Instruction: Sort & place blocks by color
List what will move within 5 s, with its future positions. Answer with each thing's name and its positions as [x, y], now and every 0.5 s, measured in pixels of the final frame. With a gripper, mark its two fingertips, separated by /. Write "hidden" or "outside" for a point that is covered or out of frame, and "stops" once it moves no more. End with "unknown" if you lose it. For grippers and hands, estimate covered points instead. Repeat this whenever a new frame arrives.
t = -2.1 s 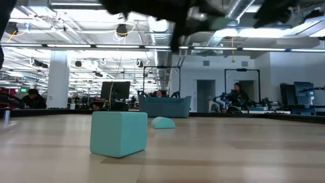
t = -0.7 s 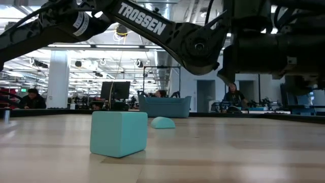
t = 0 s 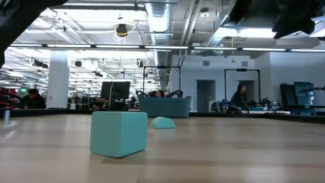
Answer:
teal half-round block: [163, 123] [163, 123] [163, 123] [163, 123] [163, 123] [165, 98] [167, 67] [169, 37] [178, 48] [180, 38] [174, 27]
robot's left gripper: [292, 20]/outside [223, 68]/[228, 63] [146, 60]/[147, 53] [89, 87]/[87, 83] [83, 87]/[77, 84] [101, 72]/[93, 65] [127, 58]/[132, 45] [162, 35]/[164, 15] [173, 49]/[177, 30] [173, 51]/[177, 33] [175, 37]/[176, 20]
robot's right gripper: [272, 31]/[274, 38] [269, 36]/[271, 41] [238, 34]/[240, 37] [183, 44]/[184, 49] [162, 95]/[161, 100] [166, 128]/[164, 128] [164, 87]/[164, 90] [171, 40]/[171, 43] [178, 46]/[177, 46] [178, 39]/[178, 39] [169, 23]/[170, 24]

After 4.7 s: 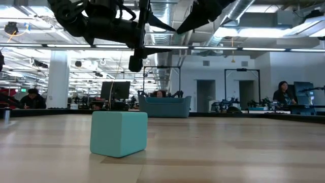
teal half-round block: [181, 32] [169, 23] [168, 23] [219, 19] [269, 15] hidden hidden hidden hidden hidden hidden
robot's left gripper: [173, 50]/[176, 32] [176, 28]/[176, 13] [174, 25]/[174, 22] [177, 38]/[177, 34] [252, 18]/[254, 14] outside outside outside [312, 32]/[315, 29] [243, 3]/outside [209, 38]/[215, 26]
robot's right gripper: [178, 33]/[178, 33] [168, 21]/[169, 23] [168, 21]/[170, 23] [219, 16]/[225, 27] [267, 22]/[268, 28] [294, 19]/[292, 24] [298, 15]/[297, 21] [292, 28]/[292, 33] [309, 26]/[305, 34] [306, 12]/[300, 25] outside/[300, 43]

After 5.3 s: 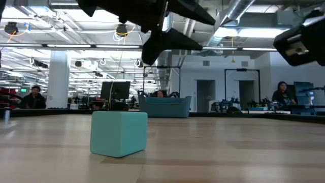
flat teal block: hidden hidden hidden [278, 110] [233, 76] [215, 59] [206, 48] [220, 38] [248, 27] hidden hidden
robot's left gripper: [203, 48]/[215, 26] [196, 56]/[210, 30] [196, 56]/[211, 30] [202, 46]/[216, 17] [207, 43]/[219, 15] [204, 54]/[214, 32] [202, 56]/[212, 36] [205, 51]/[207, 48] [229, 32]/[231, 28] outside outside
robot's right gripper: outside outside outside [322, 128]/[281, 127] [235, 73]/[226, 75] [218, 61]/[214, 63] [208, 47]/[206, 51] [203, 47]/[202, 51] outside/[222, 3] outside outside

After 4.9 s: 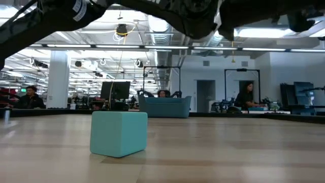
teal cube block: [119, 134] [119, 134] [119, 134] [119, 134] [119, 134] [119, 134] [119, 134] [121, 133] [128, 131] [134, 129] [148, 109]
robot's left gripper: outside outside outside [281, 46]/[288, 40] [236, 53]/[240, 48] [175, 53]/[177, 49] [132, 63]/[135, 56] [78, 98]/[83, 83] [41, 97]/[50, 76] [46, 91]/[54, 69] [52, 89]/[60, 68]
robot's right gripper: outside outside outside outside outside [224, 9]/[225, 14] [187, 24]/[187, 29] [140, 28]/[137, 40] [144, 72]/[115, 85] [140, 120]/[111, 118] [138, 128]/[124, 129]

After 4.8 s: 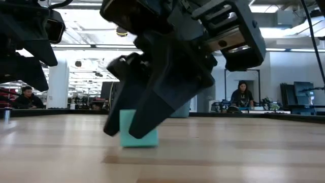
teal cube block: [138, 128] [163, 81] [187, 32] [195, 8] [200, 7] [202, 18] [229, 21] [297, 14] hidden hidden hidden
robot's left gripper: [47, 90]/[54, 69] [82, 75]/[91, 52] [150, 34]/[154, 11] [193, 14]/outside [208, 17]/outside [207, 20]/[208, 10] [219, 28]/[222, 19] [306, 10]/outside outside outside outside
robot's right gripper: [136, 128]/[116, 127] [163, 107]/[151, 111] [179, 33]/[176, 39] [186, 3]/[186, 9] [190, 5]/[190, 11] [194, 3]/[194, 10] outside outside outside outside outside

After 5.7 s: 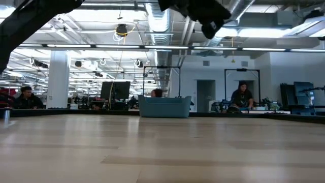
robot's left gripper: [230, 16]/[230, 16] [194, 44]/[194, 44] [156, 23]/[156, 23] [132, 17]/[132, 17] [113, 25]/[113, 25] [100, 25]/[100, 25] [96, 24]/[96, 24] [93, 30]/[93, 30] [83, 32]/[83, 32] [81, 39]/[81, 39] [84, 44]/[84, 44]
robot's right gripper: outside outside outside outside outside [207, 1]/[207, 1] [241, 15]/[241, 15] [255, 20]/[255, 20] [264, 18]/[264, 19] [261, 29]/[260, 29] [266, 20]/[266, 20]

